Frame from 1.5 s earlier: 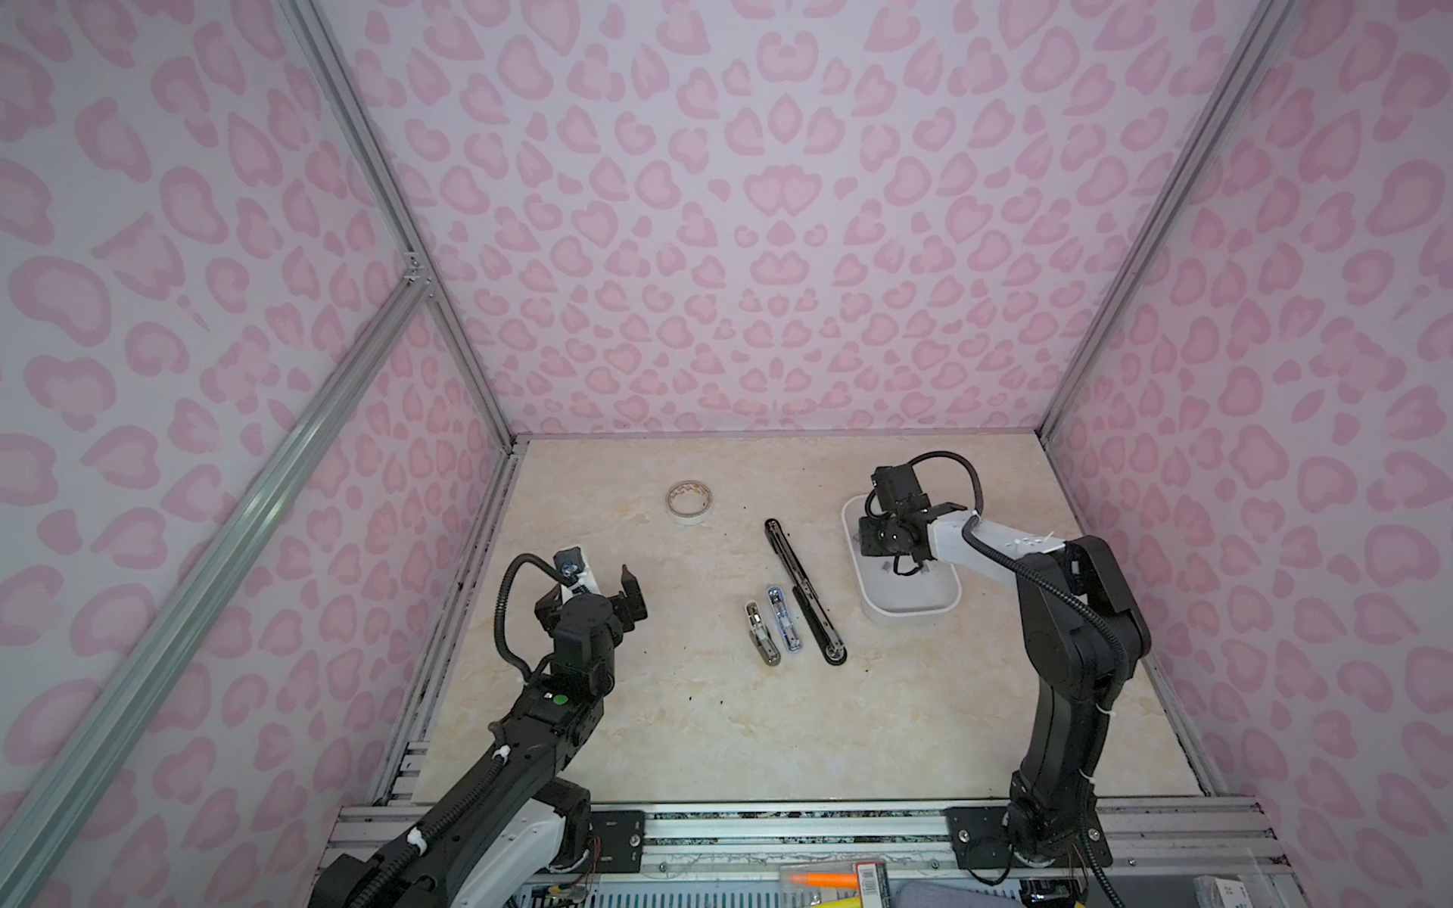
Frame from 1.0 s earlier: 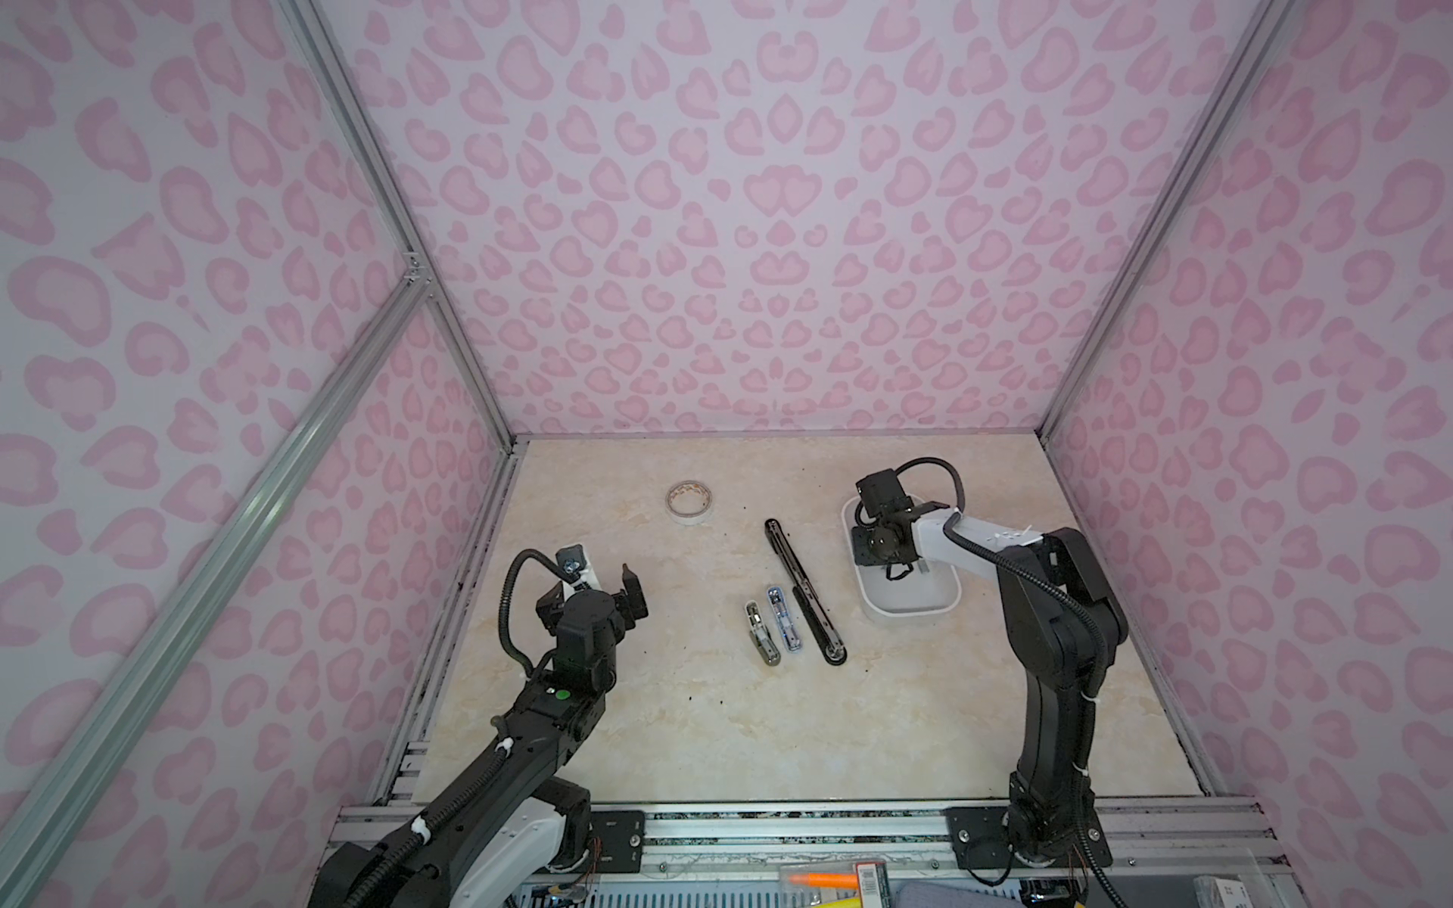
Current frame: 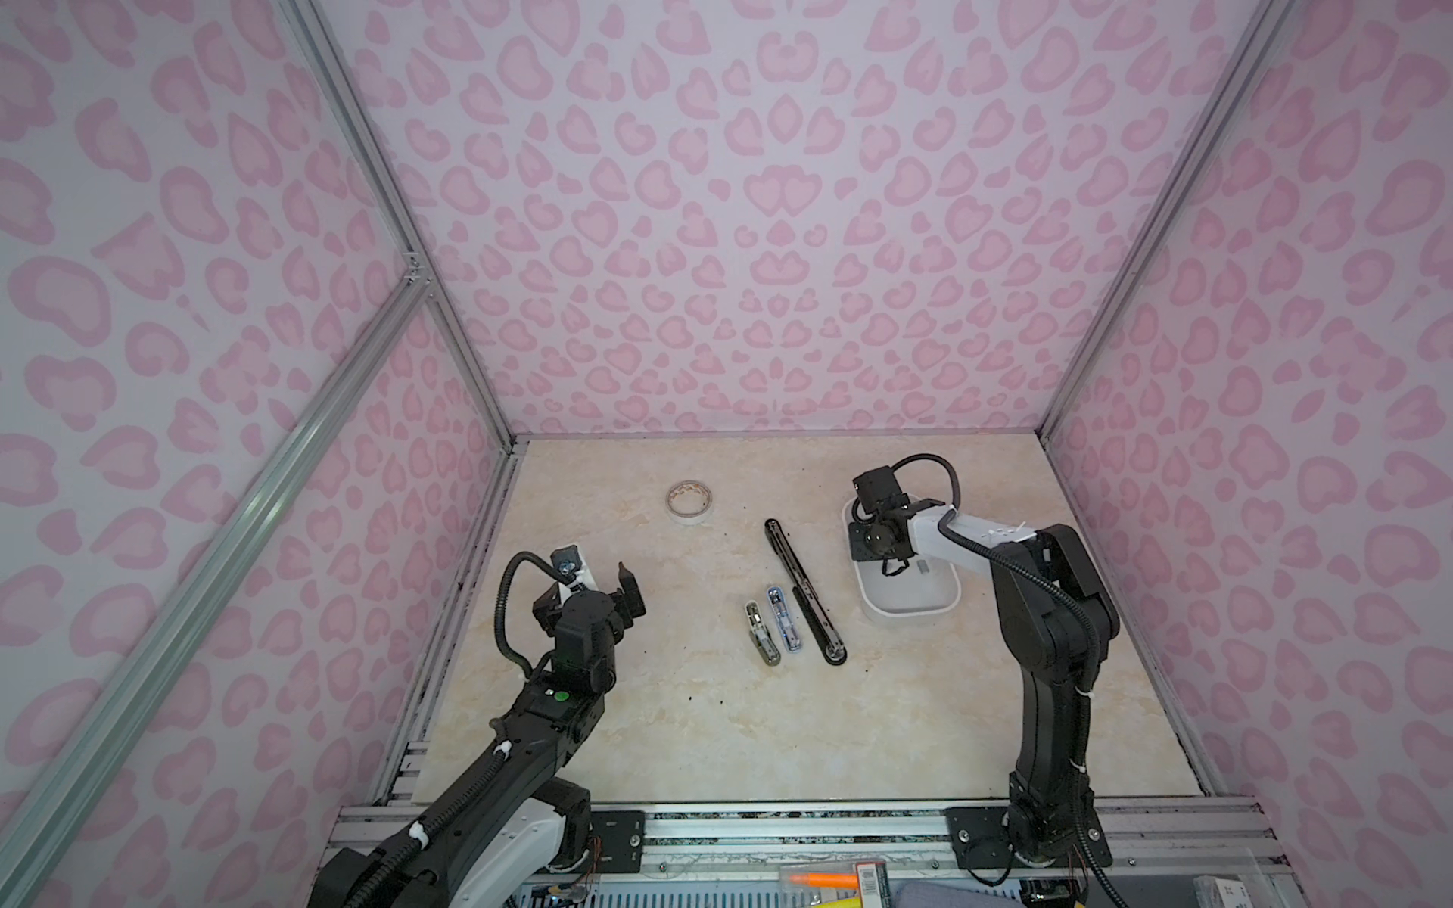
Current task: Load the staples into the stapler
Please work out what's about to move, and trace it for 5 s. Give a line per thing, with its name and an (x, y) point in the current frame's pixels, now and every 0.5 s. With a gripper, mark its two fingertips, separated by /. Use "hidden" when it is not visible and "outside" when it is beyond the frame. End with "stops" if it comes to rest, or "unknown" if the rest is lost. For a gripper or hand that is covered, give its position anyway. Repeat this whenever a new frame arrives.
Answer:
robot's left gripper: (559, 583)/(620, 566) (559, 583)/(620, 566) (558, 585)/(619, 567) (557, 586)/(618, 568) (562, 592)/(622, 576) (607, 603)/(663, 596) (625, 603)/(678, 601) stops
robot's right gripper: (865, 546)/(873, 545) (865, 550)/(874, 549) (863, 550)/(872, 549) (863, 549)/(870, 548) (874, 540)/(881, 539) (848, 551)/(853, 550) (795, 592)/(799, 590) (778, 624)/(782, 622) stops

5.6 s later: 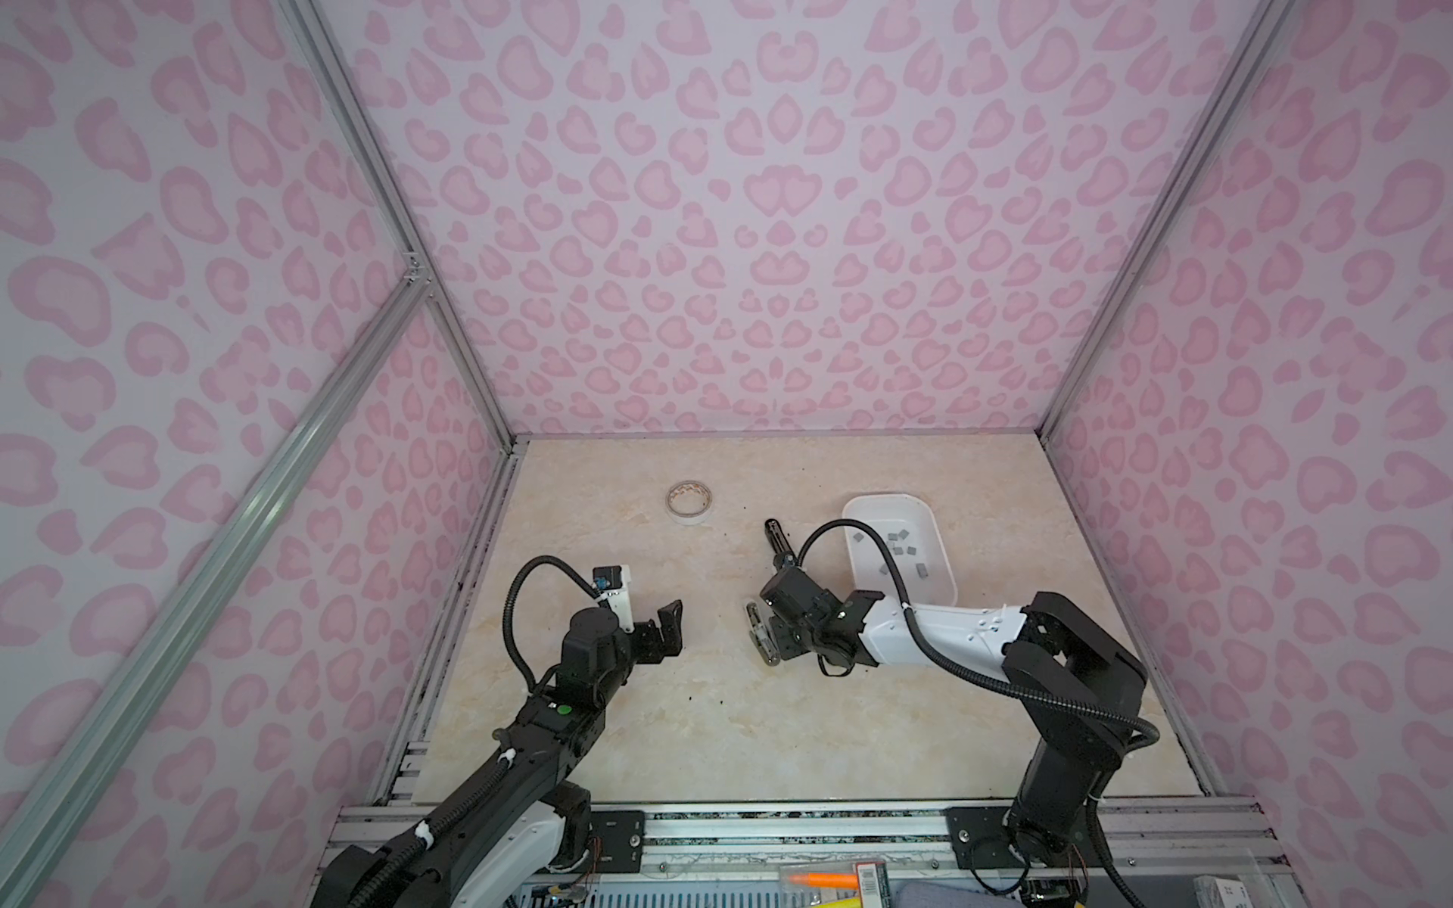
robot's left gripper: (627, 606)/(680, 604) (627, 606)/(680, 604) (627, 605)/(680, 604) (627, 605)/(680, 603) (628, 605)/(681, 604) (622, 597)/(677, 594) (625, 579)/(681, 577) (632, 577)/(688, 578) stops
robot's right gripper: (787, 624)/(792, 623) (786, 626)/(790, 624) (785, 627)/(789, 625) (784, 634)/(794, 630) (788, 624)/(797, 621) (849, 532)/(866, 530) (878, 531)/(895, 530) (893, 545)/(905, 546) (881, 538)/(895, 538) stops

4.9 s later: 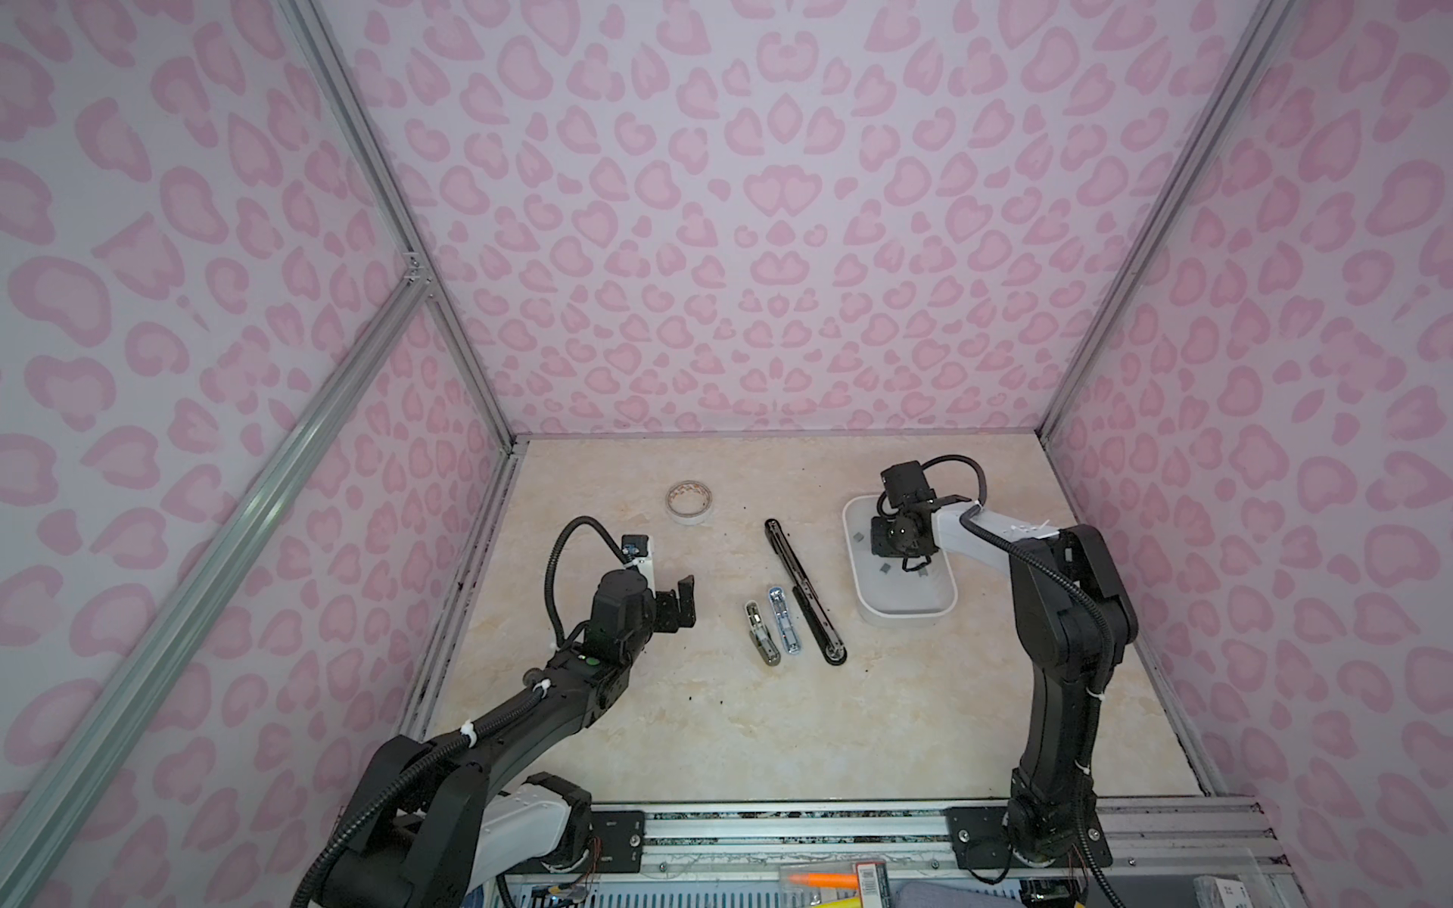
robot's left gripper: (637, 577)/(692, 580) (638, 576)/(693, 579) (640, 576)/(695, 580) (643, 577)/(697, 581) (645, 576)/(700, 581) (646, 575)/(701, 581) (647, 576)/(702, 582) (648, 574)/(703, 580) (641, 578)/(697, 584) (617, 585)/(675, 583) (602, 597)/(661, 593)
robot's right gripper: (881, 543)/(893, 544) (867, 541)/(877, 541) (863, 543)/(874, 543) (862, 543)/(876, 543) (867, 543)/(878, 543) (864, 541)/(875, 541) (865, 539)/(872, 540) (867, 542)/(873, 542) (867, 532)/(872, 532) (847, 556)/(851, 555) (796, 616)/(800, 615)

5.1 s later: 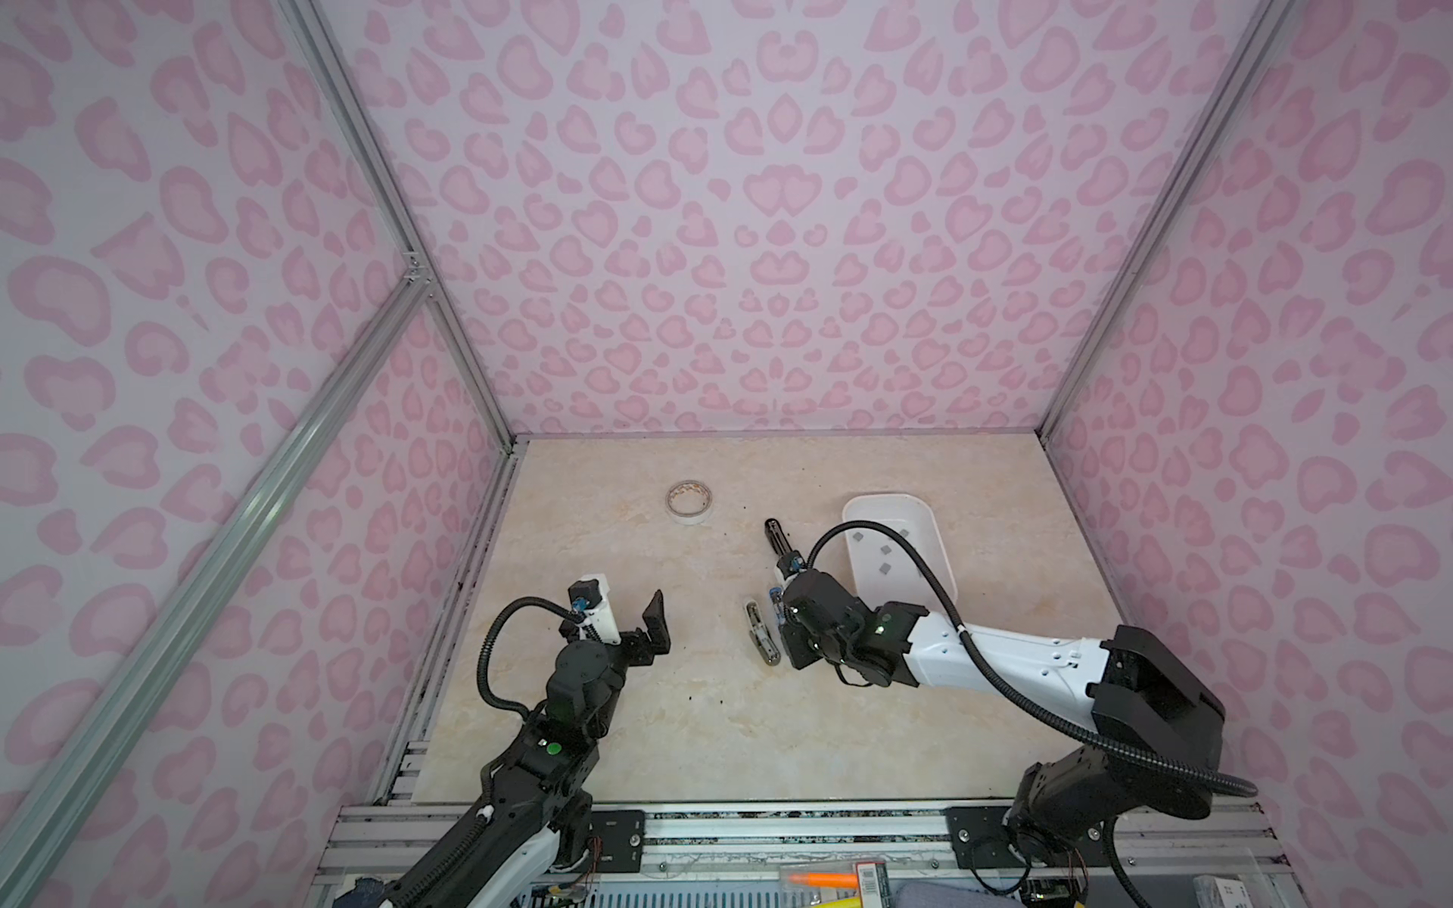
robot's right gripper: (788, 625)/(792, 623) (764, 635)/(768, 633) (759, 634)/(763, 632) (762, 637)/(766, 635) (761, 640)/(765, 638) (761, 640)/(764, 638) (761, 642)/(765, 640) (762, 650)/(771, 645) (763, 646)/(776, 640) stops

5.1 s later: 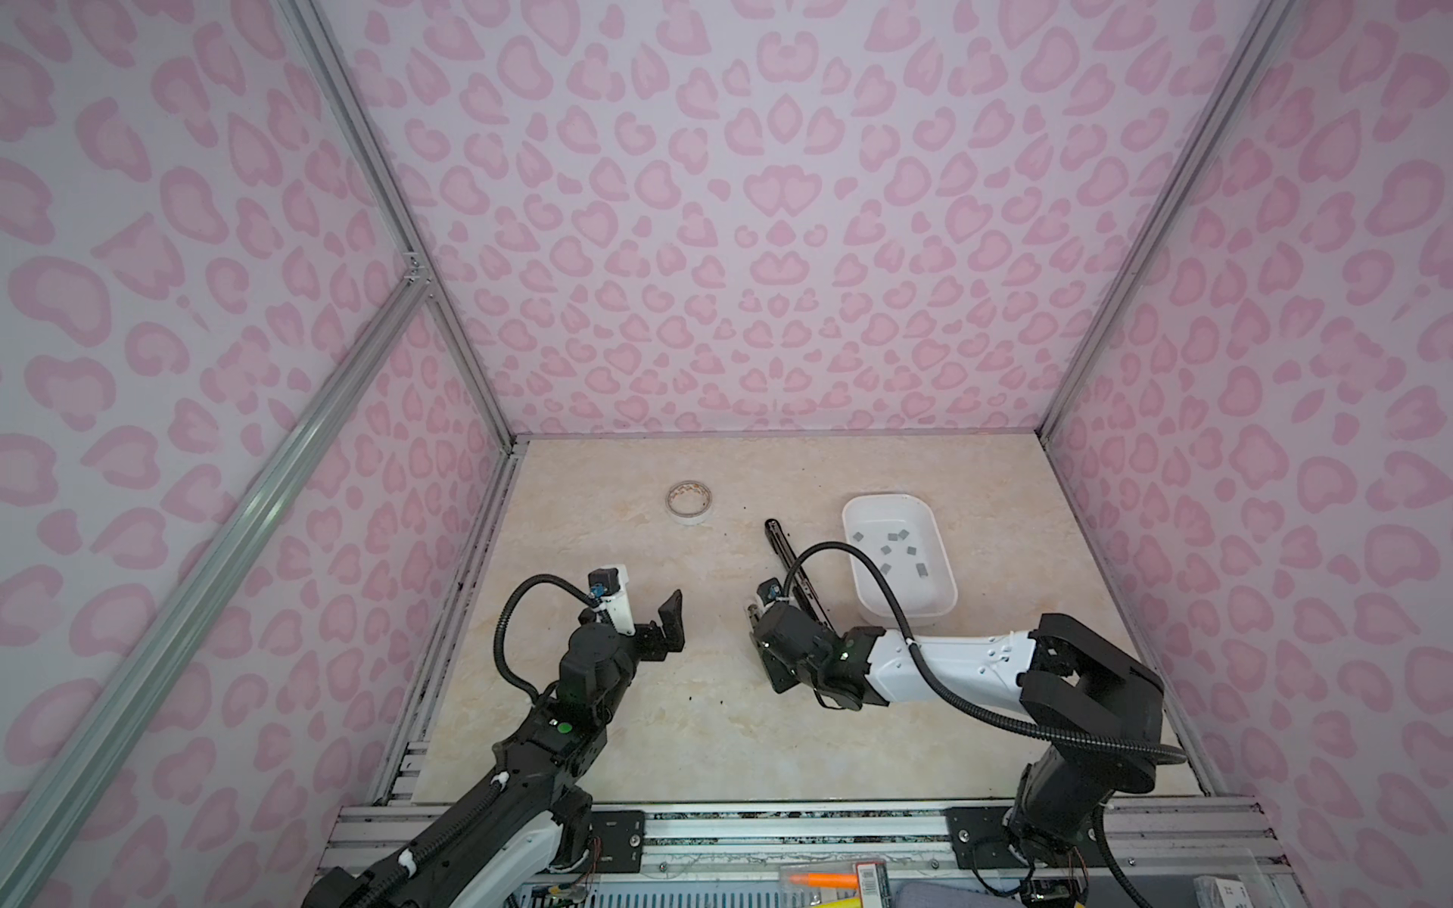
small beige stapler: (763, 636) (763, 636) (754, 636) (740, 645) (726, 656) (726, 656) (724, 649) (733, 649) stops
robot's left gripper: (624, 594)/(679, 593) (658, 588)/(710, 592) (660, 588)/(711, 591) (634, 607)/(683, 593) (669, 598)/(717, 598) (660, 595)/(709, 596) (651, 607)/(699, 600) (698, 605)/(737, 616) (703, 606)/(740, 621) stops
robot's right gripper: (767, 650)/(784, 642) (756, 666)/(777, 653) (756, 661)/(769, 654) (737, 674)/(748, 664) (727, 678)/(737, 669) (728, 677)/(738, 668) (730, 673)/(740, 664) (732, 668)/(743, 660) (737, 668)/(755, 655) (734, 657)/(743, 650) (733, 664)/(741, 658)

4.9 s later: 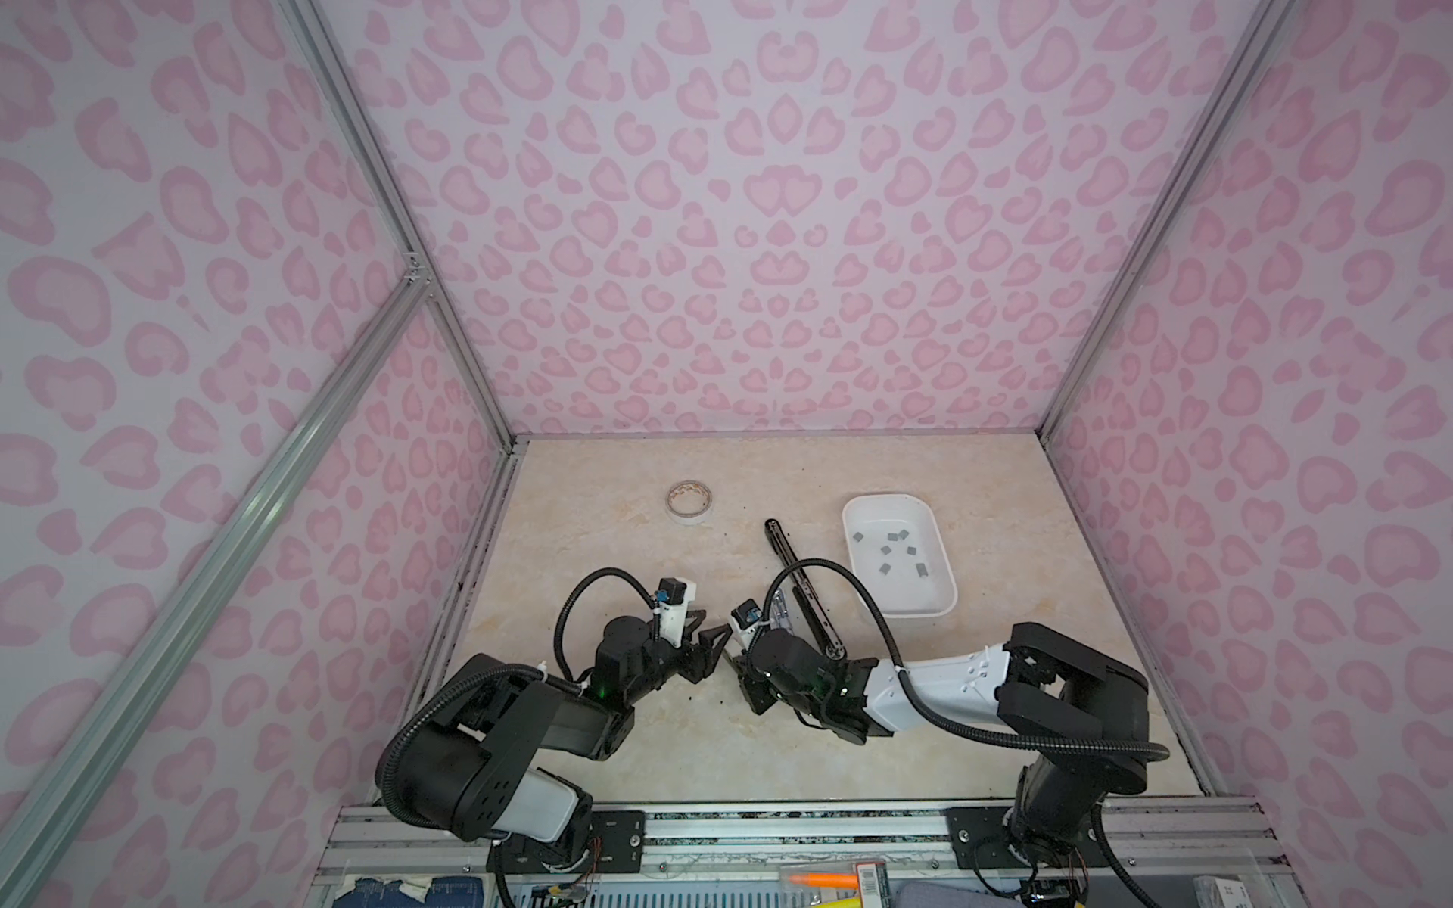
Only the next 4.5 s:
small beige stapler: (736, 658) (736, 659) (737, 663) (736, 663) hidden hidden (683, 627) stops
robot's left gripper: (707, 615)/(733, 629) (709, 615)/(734, 629) (692, 599)/(726, 614) (633, 596)/(682, 596) (584, 617)/(641, 599) stops
robot's right gripper: (734, 663)/(742, 657) (733, 665)/(741, 659) (738, 663)/(761, 646) (739, 686)/(760, 669) (714, 659)/(726, 652) (676, 645)/(694, 636) (700, 646)/(731, 627) (787, 647)/(816, 632) (785, 649)/(811, 636) (777, 644)/(794, 636)

